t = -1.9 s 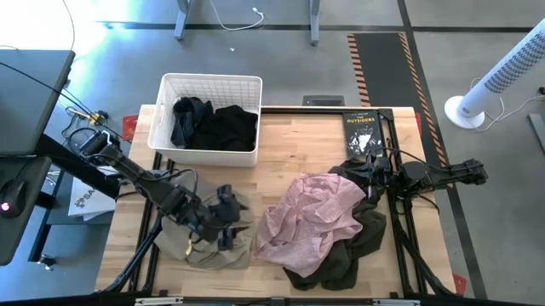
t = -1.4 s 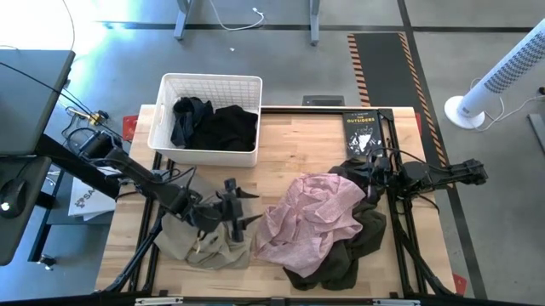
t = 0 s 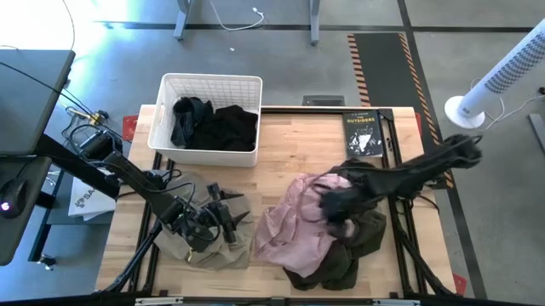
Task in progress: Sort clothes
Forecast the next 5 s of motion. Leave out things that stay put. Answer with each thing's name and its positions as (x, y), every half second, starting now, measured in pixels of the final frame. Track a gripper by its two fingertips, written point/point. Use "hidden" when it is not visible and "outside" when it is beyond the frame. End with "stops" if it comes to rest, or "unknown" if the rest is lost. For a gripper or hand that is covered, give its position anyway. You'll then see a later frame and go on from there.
dark gray sweater: (339, 229) (338, 231) (337, 231) (337, 233) (337, 232) (327, 246) (292, 177) (256, 100) (242, 97) (236, 122) (236, 120)
pink shirt: (304, 221) (287, 204) (284, 199) (284, 199) (284, 199) (279, 202) stops
robot's left gripper: (244, 195)/(250, 211) (243, 193)/(249, 209) (243, 194)/(249, 210) (244, 196)/(249, 212) (243, 196)/(249, 212) (242, 196)/(248, 212) (228, 187)/(237, 203) (218, 186)/(229, 203) (200, 155)/(212, 172) (200, 149)/(213, 165) (205, 152)/(217, 168)
robot's right gripper: (323, 224)/(323, 224) (290, 202)/(290, 202) (337, 237)/(342, 226) (322, 247)/(331, 230) (329, 236)/(335, 226) (324, 251)/(324, 249) (315, 181)/(314, 178) (293, 42)/(293, 38) (233, 33)/(233, 32) (218, 99)/(219, 97) (237, 96)/(240, 87)

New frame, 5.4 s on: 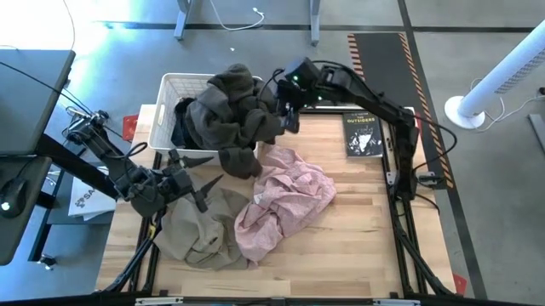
dark gray sweater: (235, 117) (235, 117) (231, 120) (225, 125) (227, 130) stops
robot's left gripper: (214, 158)/(223, 175) (218, 168)/(225, 186) (219, 163)/(226, 181) (219, 163)/(226, 181) (219, 163)/(226, 181) (218, 163)/(225, 181) (218, 164)/(225, 181) (218, 163)/(225, 180) (220, 165)/(226, 182) (200, 175)/(206, 189) (204, 166)/(210, 175)
robot's right gripper: (275, 115)/(277, 104) (282, 94)/(288, 88) (270, 132)/(270, 126) (247, 143)/(244, 136) (246, 117)/(248, 106) (269, 152)/(272, 142) (263, 140)/(263, 139) (244, 109)/(244, 109) (248, 115)/(250, 110) (272, 150)/(274, 140) (290, 174)/(294, 163)

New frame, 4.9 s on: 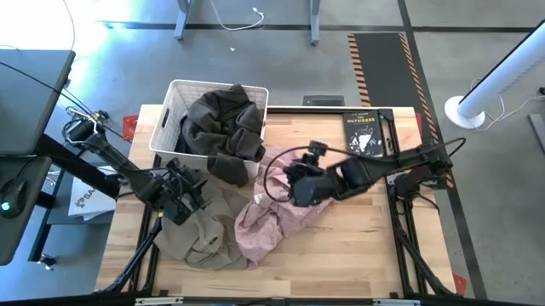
robot's left gripper: (201, 170)/(207, 180) (235, 178)/(238, 187) (234, 111)/(240, 117) (219, 114)/(224, 119) (230, 108)/(234, 114) (236, 119)/(239, 122) (217, 114)/(219, 116) (233, 95)/(233, 95) (240, 125)/(240, 125) (224, 110)/(224, 110) (230, 134)/(230, 134)
robot's right gripper: (288, 173)/(292, 162) (292, 172)/(296, 161) (293, 172)/(296, 161) (300, 168)/(304, 158) (309, 163)/(314, 153) stops

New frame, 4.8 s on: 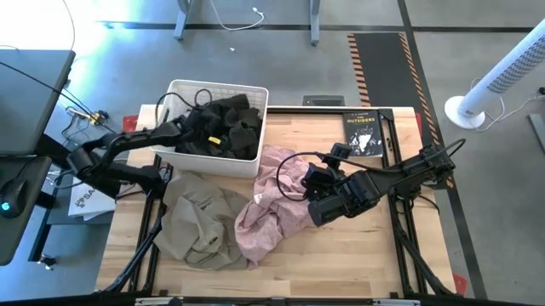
khaki garment: (205, 223) (205, 223) (205, 223) (205, 223) (205, 223) (205, 223) (205, 223) (205, 223) (205, 223) (205, 223) (214, 236)
robot's left gripper: (225, 136)/(225, 136) (243, 118)/(243, 118) (246, 132)/(246, 132) (241, 116)/(241, 116) (218, 113)/(218, 113) (224, 123)/(224, 123) (224, 107)/(224, 107) (224, 190)/(224, 190) (200, 226)/(201, 228) (206, 212)/(212, 226) (219, 224)/(220, 233)

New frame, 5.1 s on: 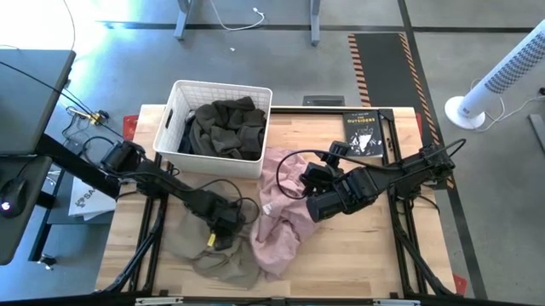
pink shirt: (286, 210) (301, 214) stops
khaki garment: (216, 240) (247, 235) (231, 169) (216, 102) (217, 107) (220, 124) (216, 124) (216, 124) (216, 128) (213, 129) (213, 131)
robot's left gripper: (224, 229)/(225, 233) (245, 226)/(246, 226) (215, 128)/(216, 128) (197, 65)/(197, 66) (215, 113)/(216, 114) (212, 131)/(215, 134) (193, 117)/(197, 120) (227, 87)/(230, 90) (232, 123)/(233, 124) (230, 105)/(230, 106) (228, 130)/(228, 131)

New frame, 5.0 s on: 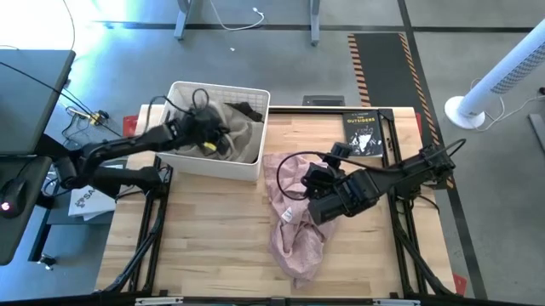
robot's left gripper: (228, 130)/(228, 131) (232, 133)/(232, 134) (236, 122)/(236, 122) (242, 134)/(242, 134) (237, 124)/(237, 124) (209, 105)/(209, 106) (208, 100)/(216, 106) (225, 121)/(225, 121) (224, 108)/(225, 109) (207, 101)/(212, 105) (225, 105)/(225, 106)

